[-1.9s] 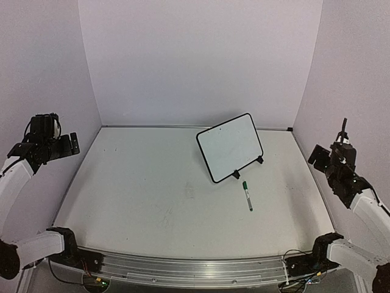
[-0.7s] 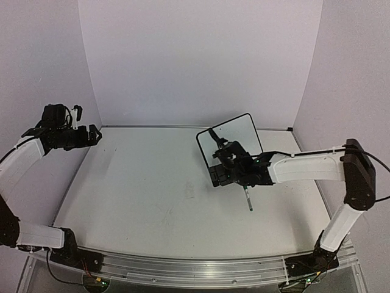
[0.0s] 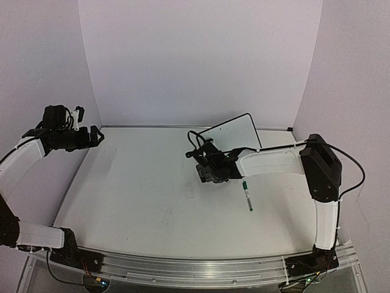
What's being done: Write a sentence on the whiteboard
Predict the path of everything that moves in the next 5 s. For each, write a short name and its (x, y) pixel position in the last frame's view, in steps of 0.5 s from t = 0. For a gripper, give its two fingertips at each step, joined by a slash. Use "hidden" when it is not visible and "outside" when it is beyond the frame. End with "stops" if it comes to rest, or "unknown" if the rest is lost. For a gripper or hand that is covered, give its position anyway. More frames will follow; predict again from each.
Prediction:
black-framed whiteboard: (230, 147) (236, 144) (236, 144) (236, 144) (236, 144) (234, 146) (223, 154) (200, 171) (198, 173) stops
right gripper: (203, 178)/(210, 175) (211, 172)/(218, 169) (222, 174)/(227, 170) (231, 178)/(235, 173) (234, 178)/(238, 174) (232, 179)/(236, 176) (222, 189)/(226, 186) (203, 211)/(207, 208) (215, 210)/(220, 207) (229, 207)/(235, 205) (242, 203)/(250, 202)

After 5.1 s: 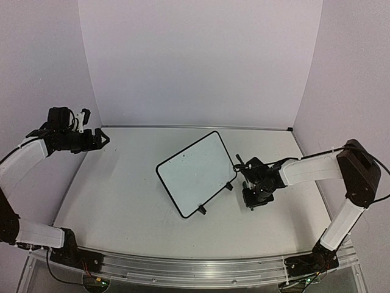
white marker pen: (248, 198) (251, 189) (229, 172) (208, 172) (201, 174) (201, 175) (203, 171) (204, 151) (204, 140) stops
green marker cap: (245, 185) (245, 175) (218, 155) (194, 156) (186, 159) (187, 160) (188, 156) (184, 141) (182, 132) stops
left gripper: (110, 140)/(108, 139) (121, 136)/(119, 134) (155, 143)/(153, 140) (178, 150)/(177, 145) (186, 155)/(186, 150) (188, 159)/(188, 155) (189, 157)/(190, 154) (185, 141)/(185, 138) (182, 133)/(182, 130) stops
right gripper: (246, 203)/(253, 201) (251, 196)/(255, 195) (231, 181)/(234, 178) (212, 181)/(215, 178) (205, 183)/(208, 180) (206, 183)/(208, 180) (201, 183)/(210, 175) (207, 162)/(213, 155) (206, 144)/(208, 139) (199, 140)/(201, 135) (197, 141)/(198, 138)

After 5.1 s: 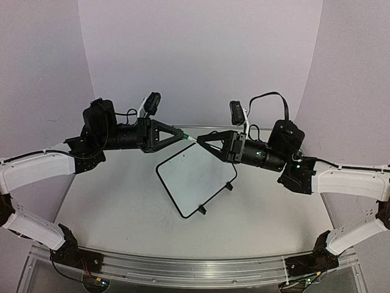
white marker pen: (204, 143) (204, 142) (212, 144) (224, 149) (238, 155) (237, 158) (233, 161) (232, 162) (224, 168) (216, 171) (214, 167)
green marker cap: (183, 135) (183, 132) (170, 121) hidden hidden hidden hidden (132, 204) stops
left gripper: (183, 136)/(183, 132) (184, 133)/(184, 130) (172, 122)/(171, 118) (151, 147)/(150, 145) (127, 187)/(125, 185) (126, 194)/(124, 192) (129, 197)/(127, 194) (135, 195)/(133, 190) (140, 177)/(138, 173) (151, 162)/(151, 158) (158, 167)/(160, 163)
right gripper: (197, 142)/(198, 139) (197, 142)/(199, 139) (208, 144)/(209, 141) (219, 149)/(221, 146) (231, 154)/(232, 151) (231, 158)/(232, 155) (228, 162)/(229, 159) (226, 163)/(228, 160) (219, 169)/(220, 166) (210, 172)/(212, 169) (210, 169)/(211, 166)

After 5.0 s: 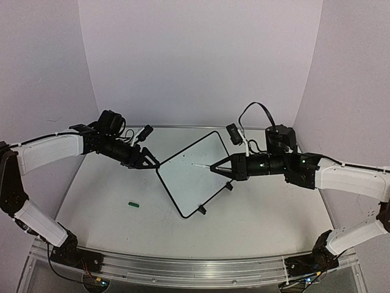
white marker pen: (214, 167) (209, 169) (208, 171) (208, 172) (202, 171) (191, 170) (185, 171) (187, 174) (189, 177) stops
right gripper: (210, 169)/(211, 166) (205, 171)/(206, 168) (204, 172)/(205, 169) (204, 173)/(205, 170) (198, 173)/(200, 170) (187, 172)/(189, 168) (182, 172)/(183, 169) (183, 176)/(184, 173) (185, 179)/(186, 176) stops

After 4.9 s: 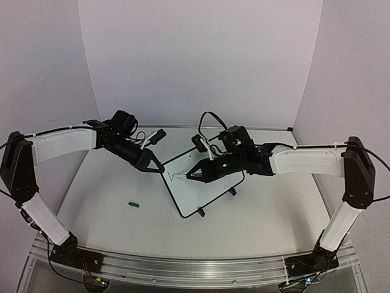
white marker pen: (190, 176) (192, 178) (191, 172) (191, 167) (195, 166) (198, 170) stops
right gripper: (186, 177)/(187, 174) (189, 179)/(190, 176) (188, 173)/(189, 170) (187, 169)/(188, 166) (191, 168)/(192, 164) (193, 172)/(195, 169) stops

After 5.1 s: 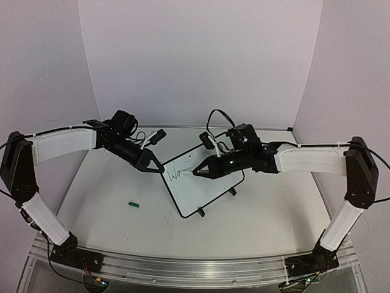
white marker pen: (196, 172) (196, 172) (198, 174) (199, 169) (198, 166) (196, 167) (199, 170) (200, 174) (200, 172) (200, 168) (200, 164)
right gripper: (193, 173)/(194, 170) (193, 173)/(194, 170) (195, 175)/(196, 172) (196, 171)/(197, 168) (194, 167)/(195, 164) (192, 168)/(193, 165) (196, 172)/(197, 169) (197, 175)/(198, 172) (196, 173)/(197, 170) (196, 170)/(197, 167) (196, 166)/(197, 163)

